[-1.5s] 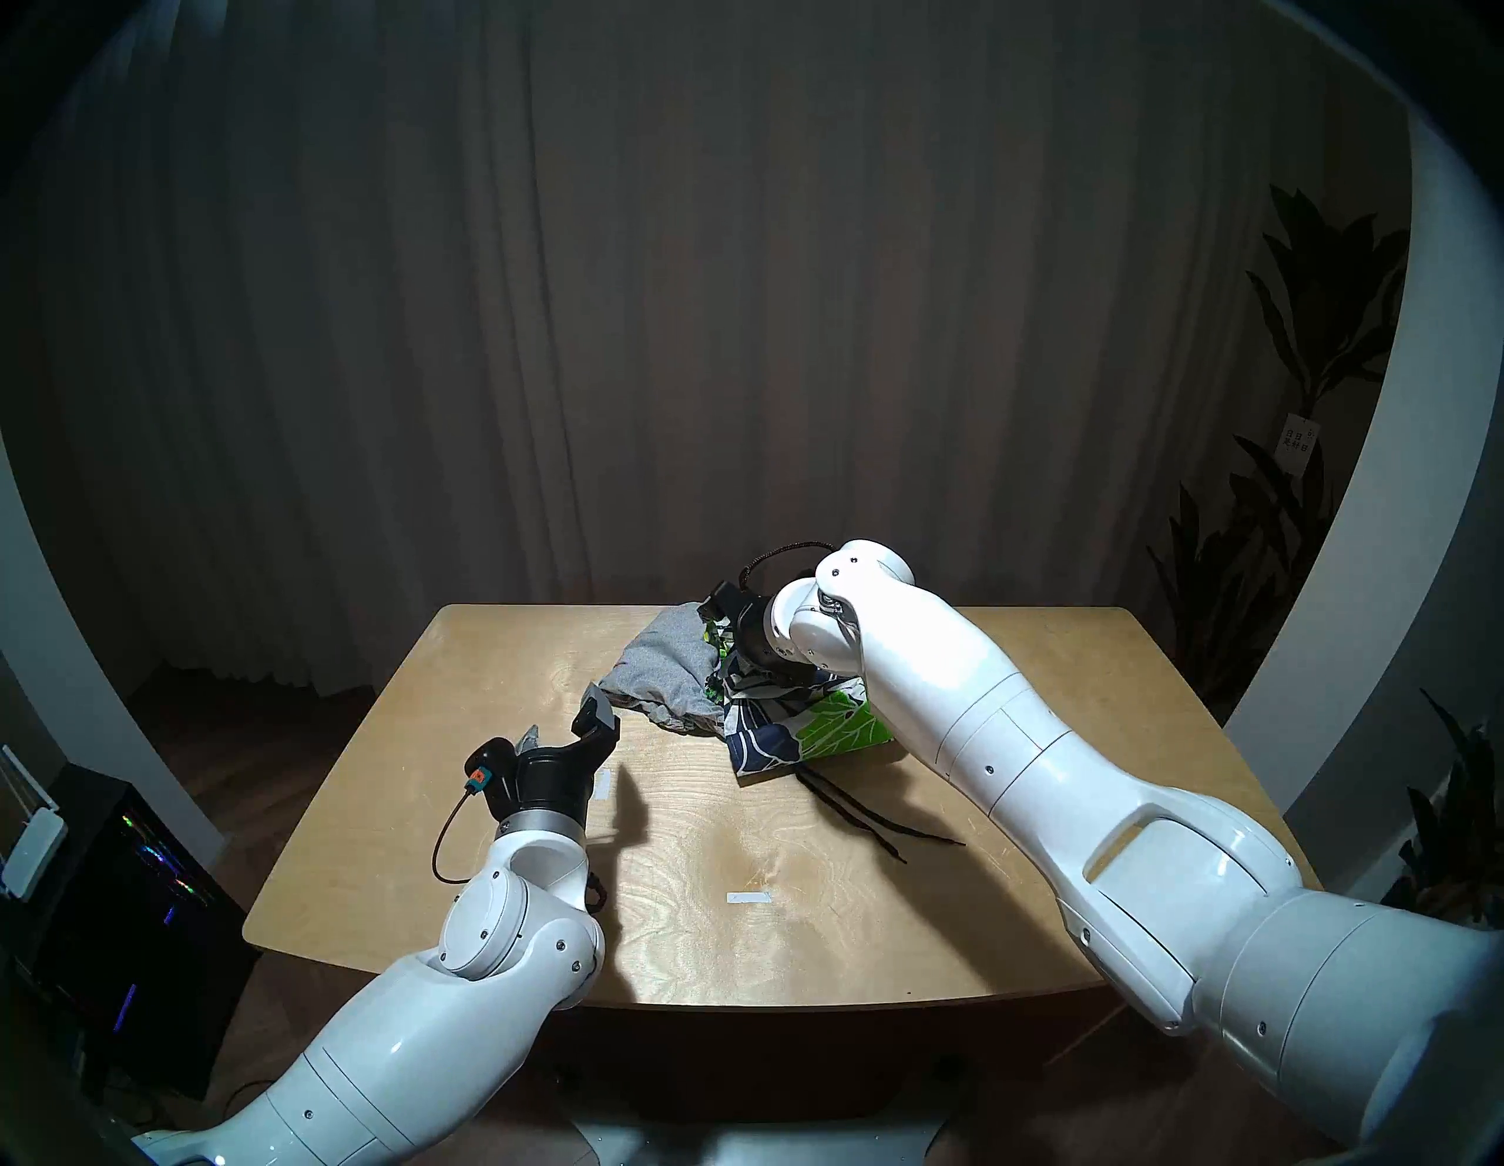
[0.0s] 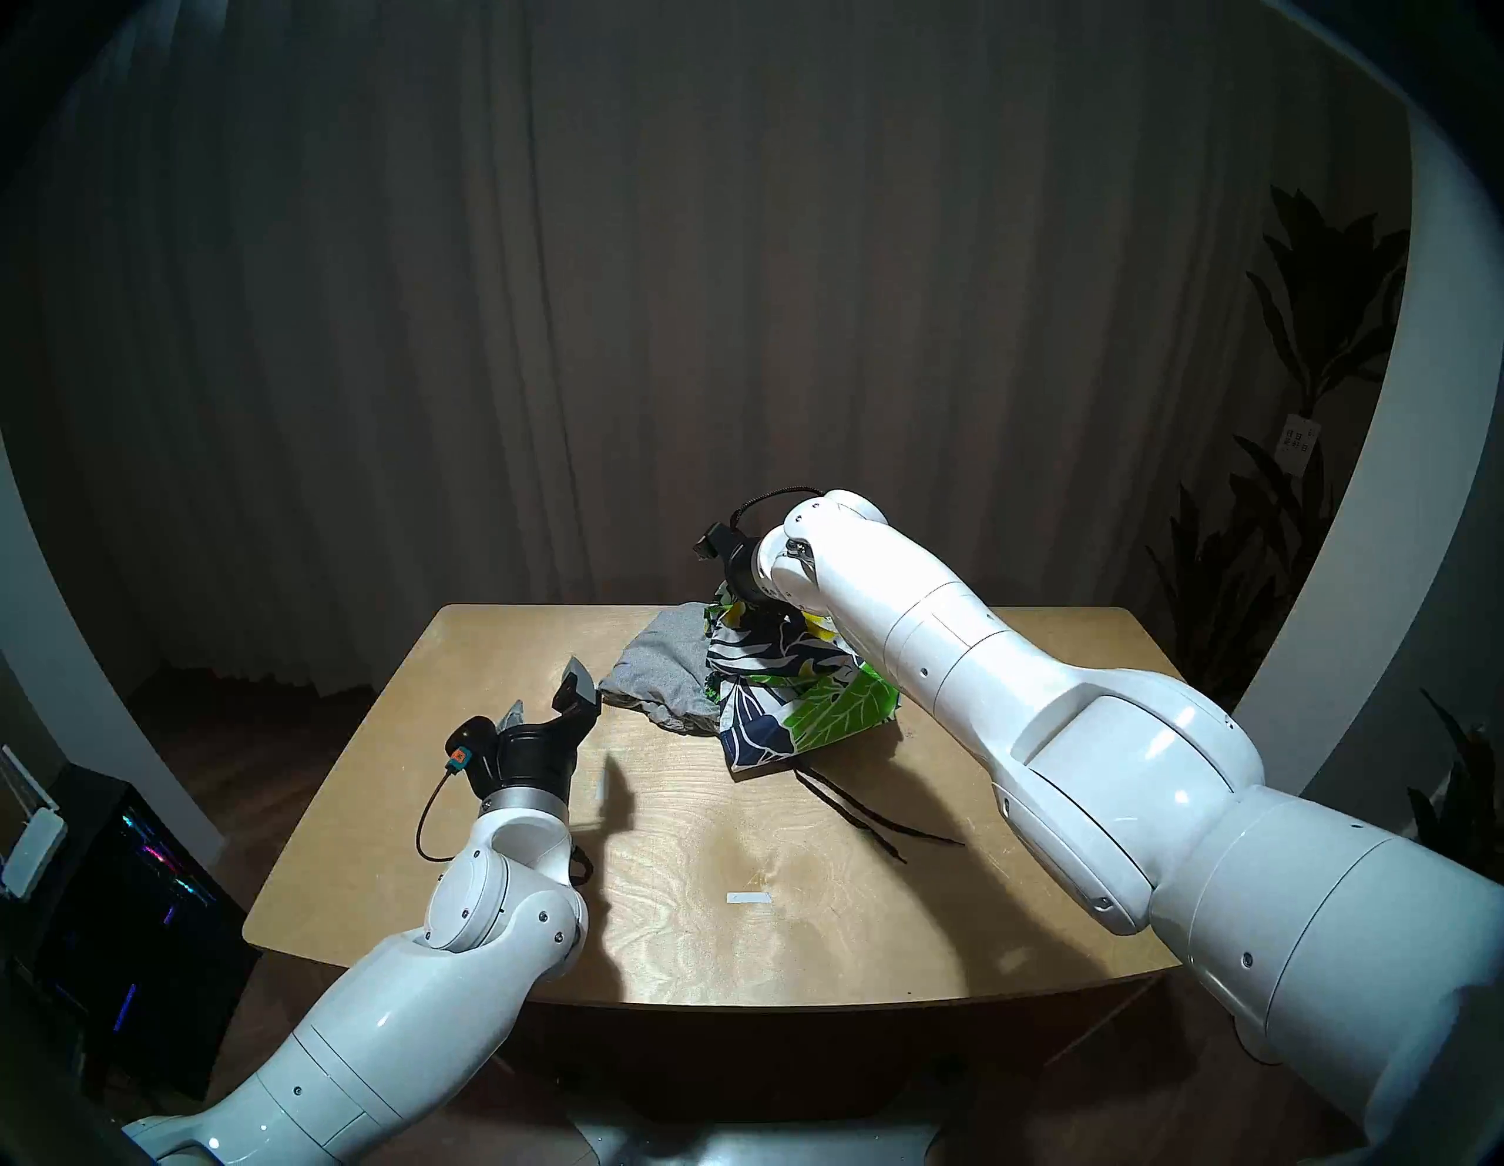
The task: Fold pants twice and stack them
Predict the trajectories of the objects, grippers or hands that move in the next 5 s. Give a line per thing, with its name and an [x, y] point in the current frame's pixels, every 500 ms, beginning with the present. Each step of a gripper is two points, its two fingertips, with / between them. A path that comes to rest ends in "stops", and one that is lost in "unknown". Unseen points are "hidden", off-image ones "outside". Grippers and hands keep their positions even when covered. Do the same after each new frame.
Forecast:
floral patterned shorts: [794, 684] [799, 693] [803, 701] [814, 703] [826, 703] [839, 703] stops
robot's left gripper: [526, 701]/[575, 663] [512, 693]/[561, 655] [508, 694]/[556, 655] [510, 704]/[558, 665] [518, 710]/[566, 670] [536, 709]/[585, 671] [624, 718]/[679, 691] [729, 741]/[788, 721] [764, 743]/[813, 710] [807, 769]/[842, 724] [787, 757]/[817, 707]
robot's right gripper: [742, 596]/[701, 555] [719, 615]/[670, 581] [735, 672]/[681, 647] [768, 721]/[711, 700] [821, 745]/[764, 722] [834, 637]/[784, 599] [944, 583]/[902, 533] [1030, 622]/[994, 564] [1039, 684]/[1013, 617] [1067, 707]/[1042, 635] [1051, 717]/[1026, 654]

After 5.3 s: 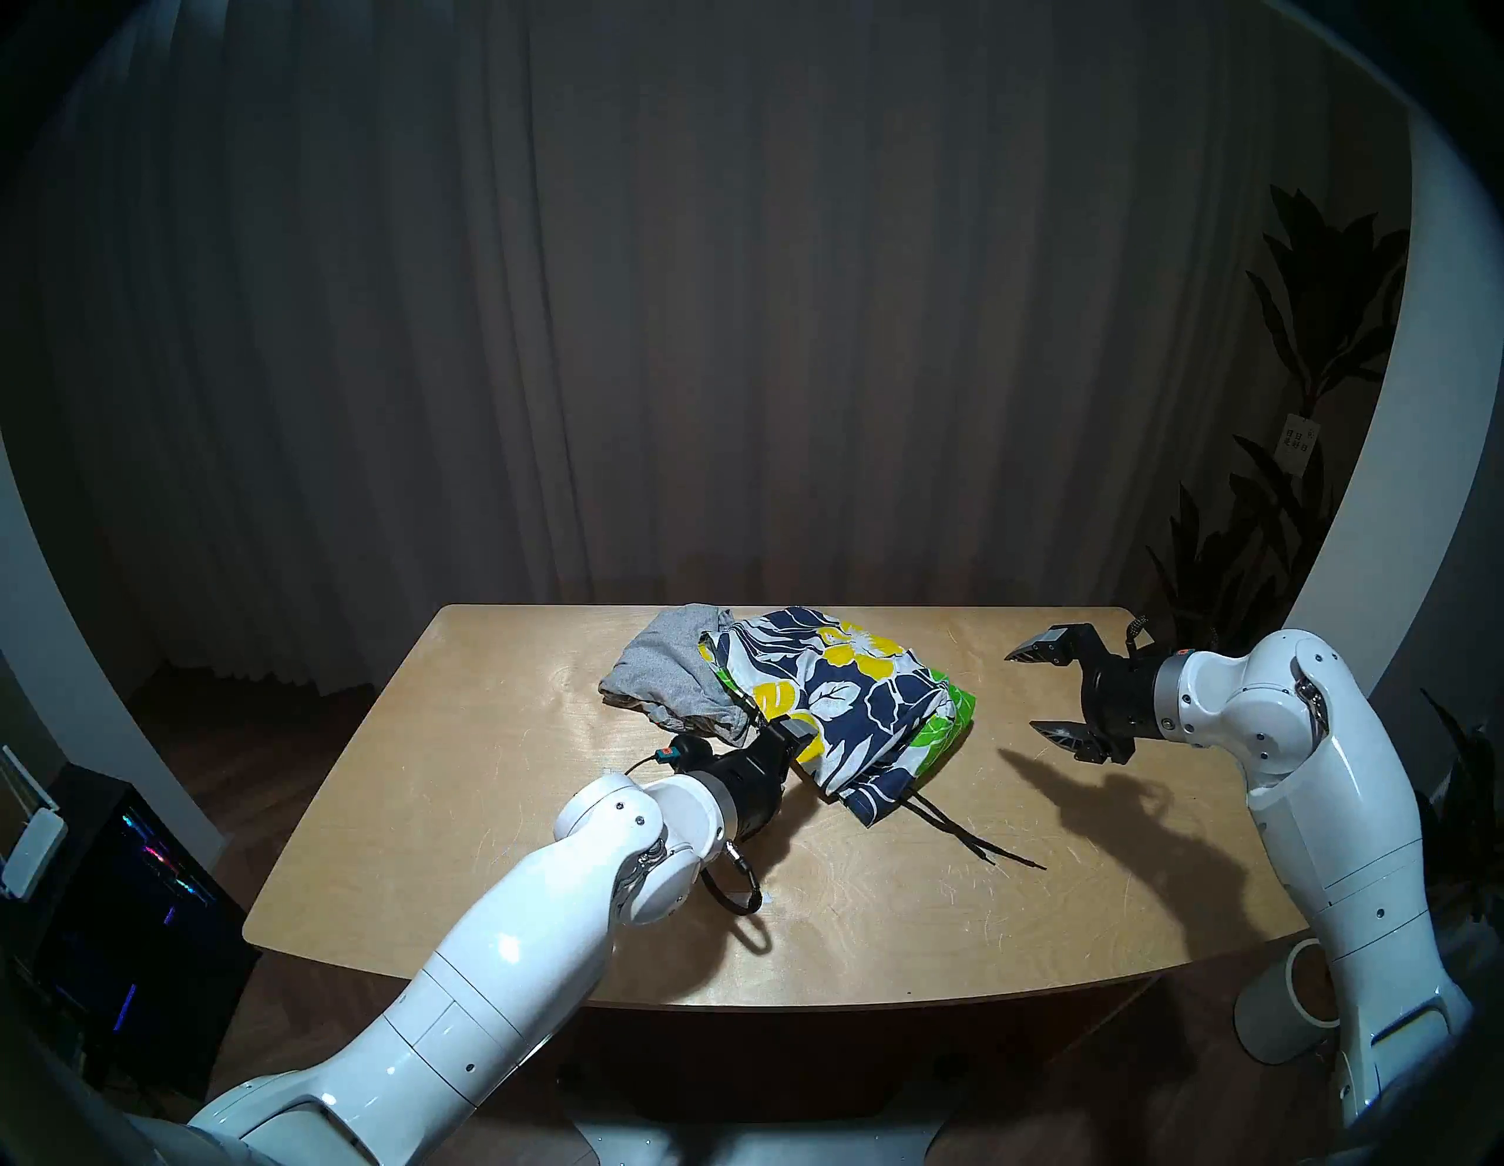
robot's left gripper: [787, 783]/[817, 732] [794, 771]/[824, 723] [799, 760]/[827, 713] [807, 755]/[836, 710] [815, 744]/[843, 702] [809, 737]/[836, 696] [813, 728]/[837, 688] [816, 725]/[840, 686] stops
robot's right gripper: [1031, 720]/[1007, 659] [1010, 728]/[988, 669] [999, 749]/[979, 690] [977, 764]/[958, 707] [962, 749]/[943, 694] [973, 729]/[961, 671] [971, 754]/[964, 699] [962, 731]/[964, 676] [944, 719]/[942, 665] [936, 709]/[941, 655] [924, 706]/[927, 652]

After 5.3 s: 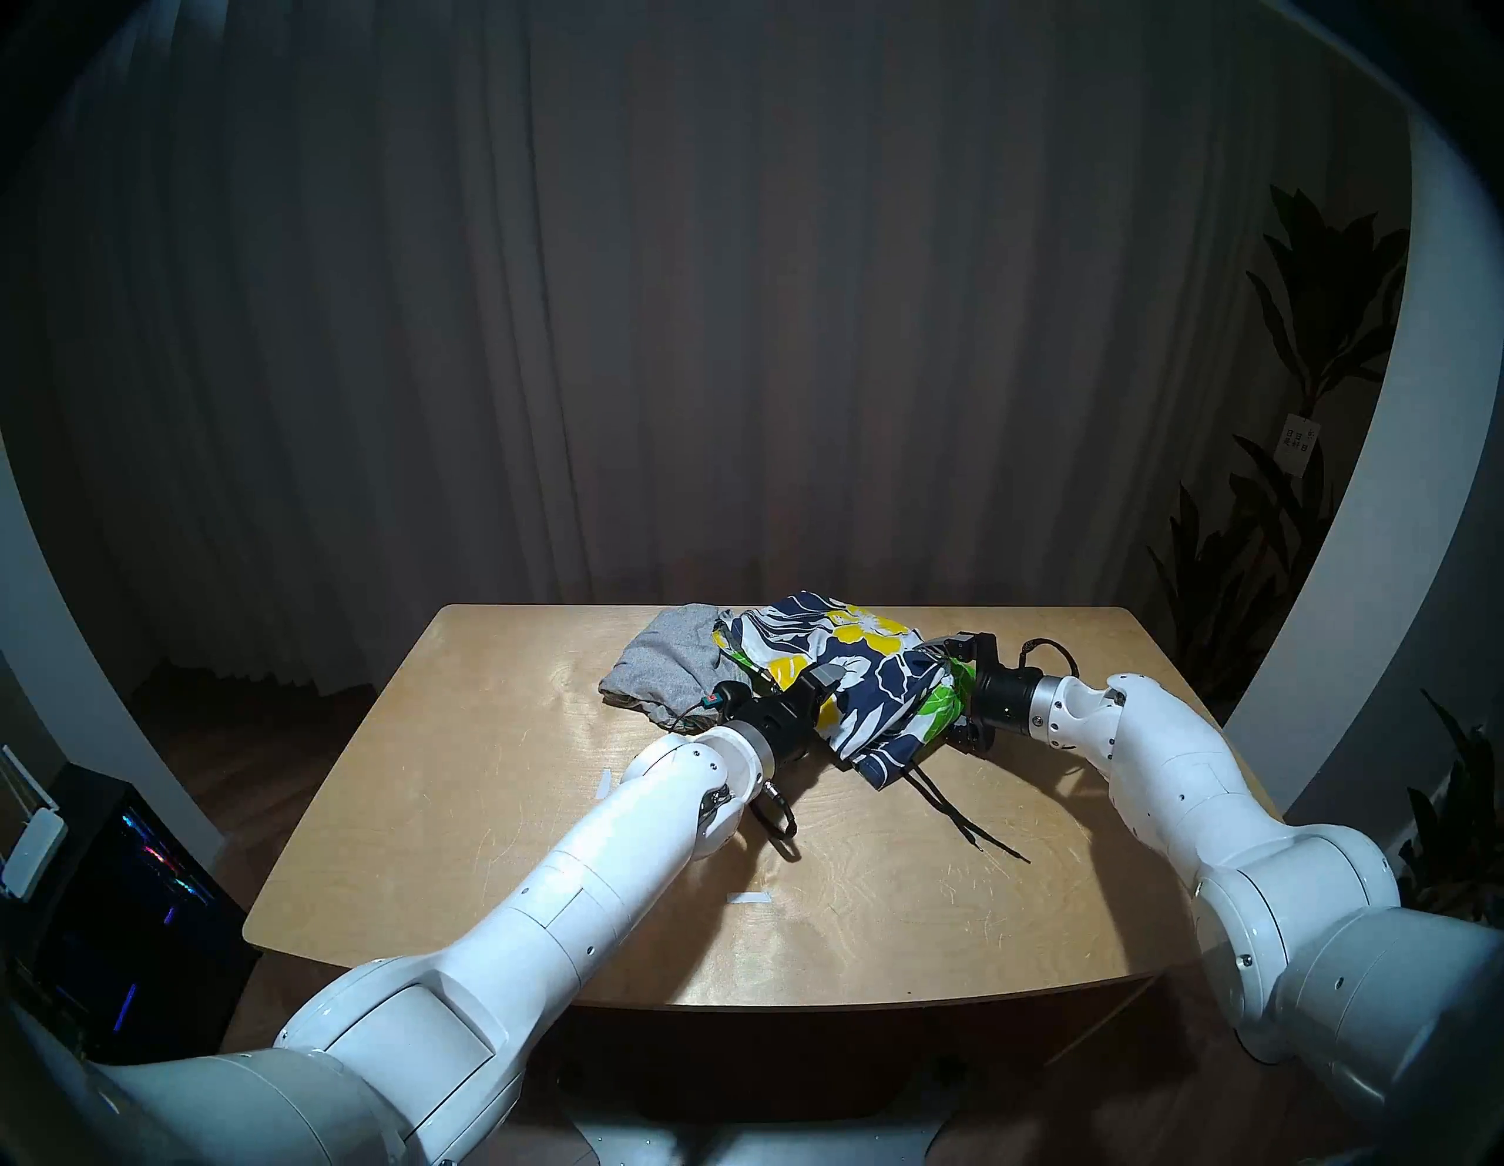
floral patterned shorts: [846, 677] [844, 677] [839, 672] [837, 668] [837, 663] [847, 644] [855, 614] [855, 562] [825, 501] [762, 477] [712, 493]
robot's left gripper: [823, 712]/[848, 675] [827, 709]/[854, 671] [835, 695]/[848, 675] [841, 682]/[842, 681] [841, 681]/[842, 679] [839, 638]/[840, 636] [840, 597]/[841, 595] [828, 541]/[830, 540] [793, 491]/[794, 490] [729, 470]/[730, 468] [677, 488]/[678, 486]
robot's right gripper: [912, 702]/[912, 649] [902, 700]/[900, 647] [893, 699]/[891, 650] [893, 672]/[893, 661] [897, 645]/[897, 643] [902, 615]/[902, 613] [907, 560]/[907, 558] [898, 501]/[898, 499] [862, 437]/[863, 434] [795, 406]/[795, 403] [742, 425]/[742, 422]

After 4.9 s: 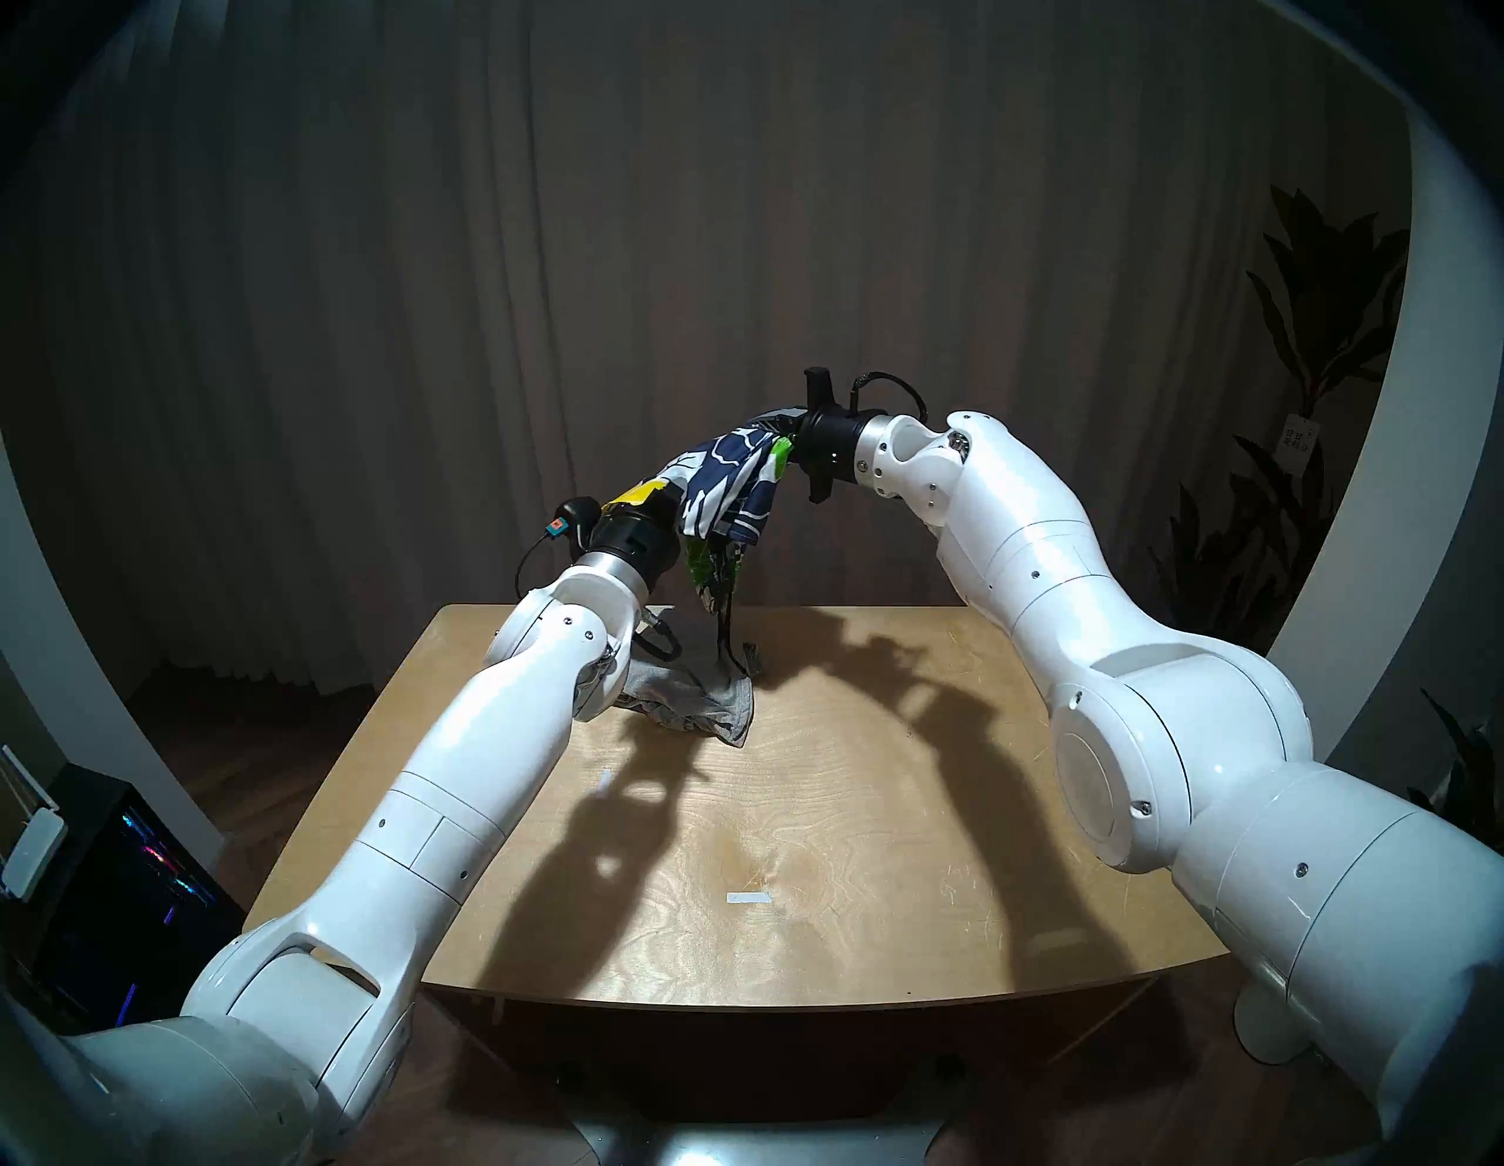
floral patterned shorts: [719, 487] [681, 517] [678, 558] [674, 599] [674, 625] [678, 641] [682, 657] [694, 662] [710, 662] [721, 669] [731, 676]
robot's left gripper: [685, 482]/[686, 480] [643, 511]/[644, 509] [619, 530]/[620, 528] [633, 577]/[634, 575] [654, 624]/[655, 623] [669, 648]/[670, 647] [694, 691]/[696, 689] [699, 696]/[729, 667] [722, 699]/[759, 664] [751, 723]/[791, 684] [739, 718]/[770, 666]
robot's right gripper: [750, 417]/[750, 415] [713, 452]/[713, 449] [693, 482]/[693, 479] [702, 530]/[701, 527] [717, 584]/[716, 582] [730, 615]/[729, 613] [737, 634]/[735, 632] [767, 636]/[766, 634] [807, 667]/[780, 623] [846, 673]/[820, 630] [866, 669]/[841, 626]

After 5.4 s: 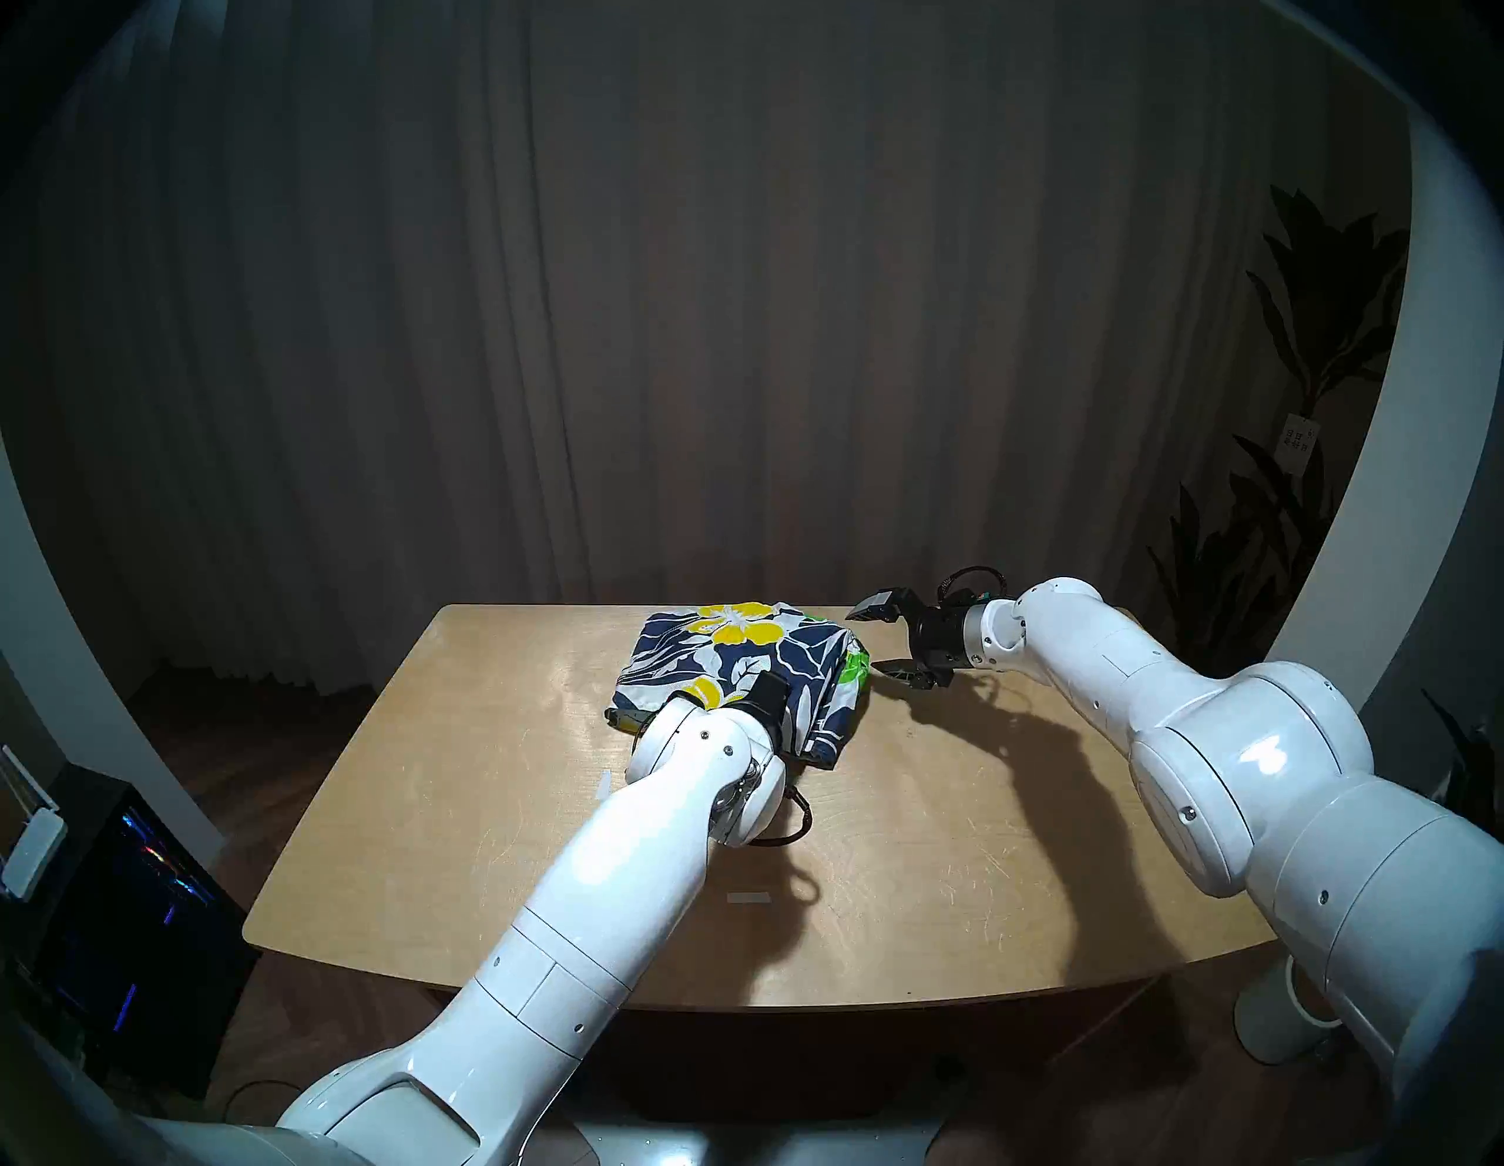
robot's left gripper: [746, 755]/[778, 699] [756, 711]/[796, 658] [687, 630]/[736, 582] [589, 642]/[648, 612] [520, 648]/[584, 631] [506, 628]/[571, 622] [506, 612]/[572, 615] [511, 608]/[575, 619] [522, 607]/[583, 626] [536, 608]/[595, 632] [551, 602]/[608, 630]
robot's right gripper: [870, 661]/[846, 618] [894, 648]/[873, 602] [921, 566]/[902, 520] [934, 541]/[903, 508] [950, 529]/[911, 509] [955, 528]/[912, 520] [957, 526]/[913, 527] [960, 524]/[914, 532] [979, 533]/[930, 540] [988, 545]/[939, 546] [998, 544]/[948, 536]

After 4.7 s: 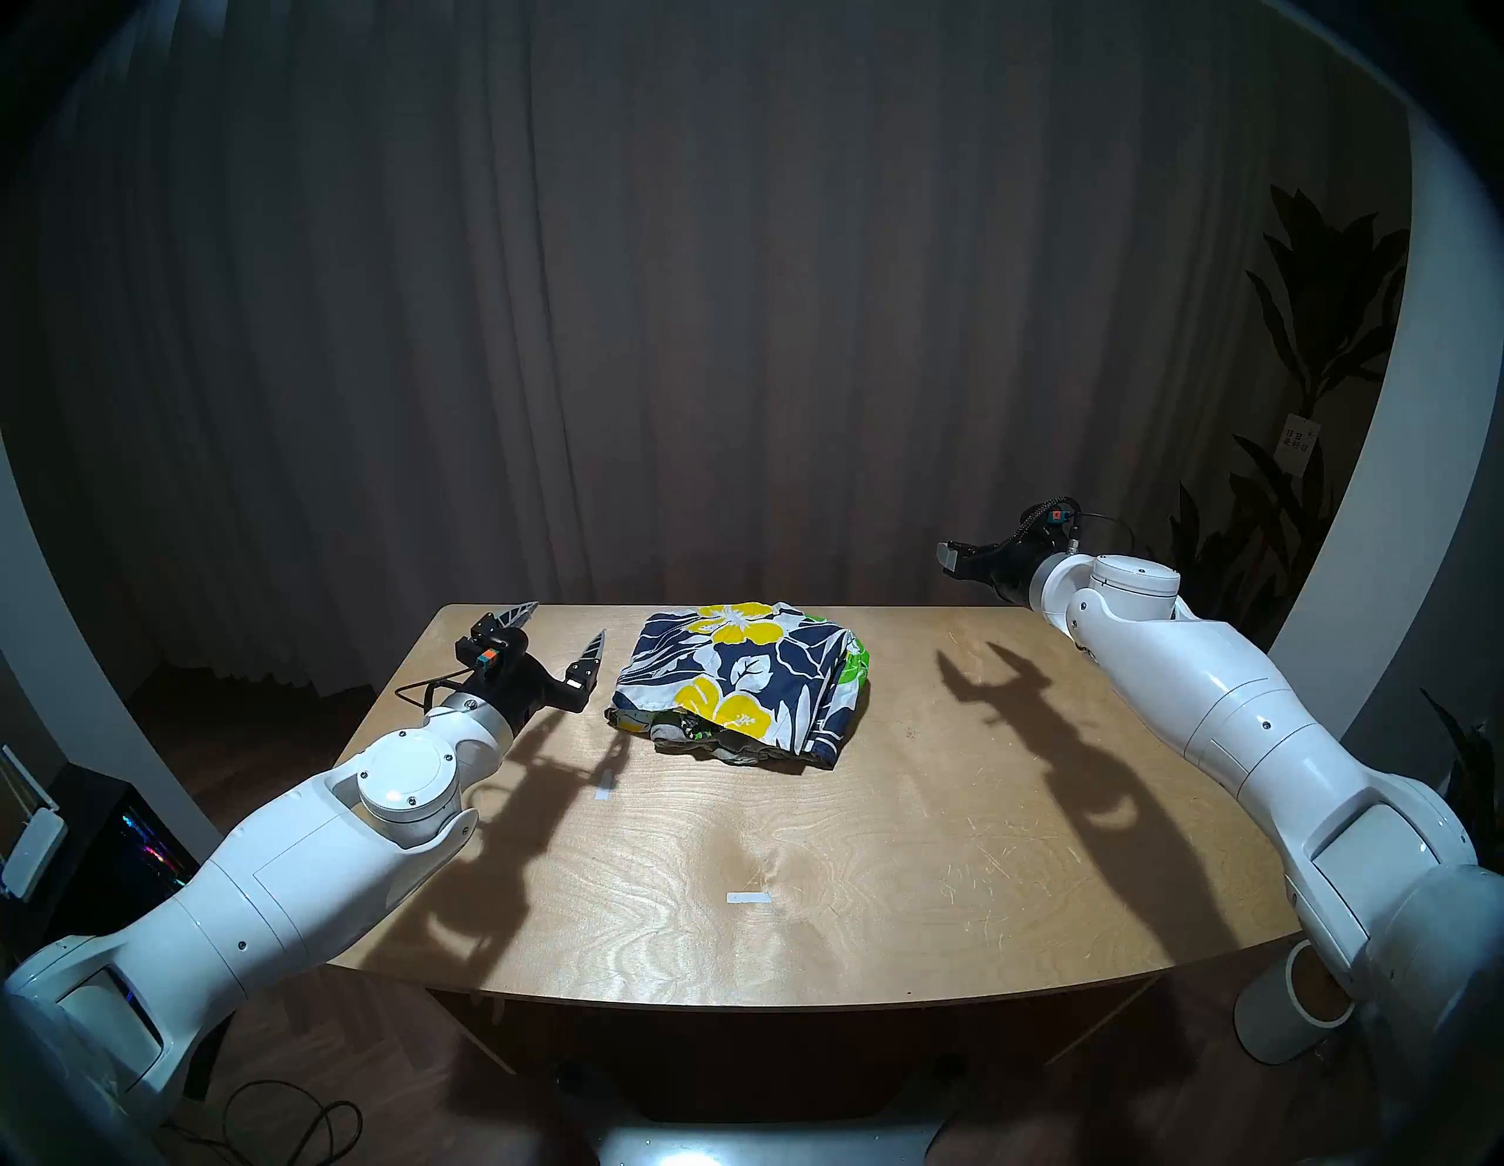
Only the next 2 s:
robot's right gripper: [989, 546]/[940, 544] [1007, 541]/[956, 531] [1025, 548]/[971, 532] [1042, 561]/[989, 536] [1044, 549]/[992, 531]

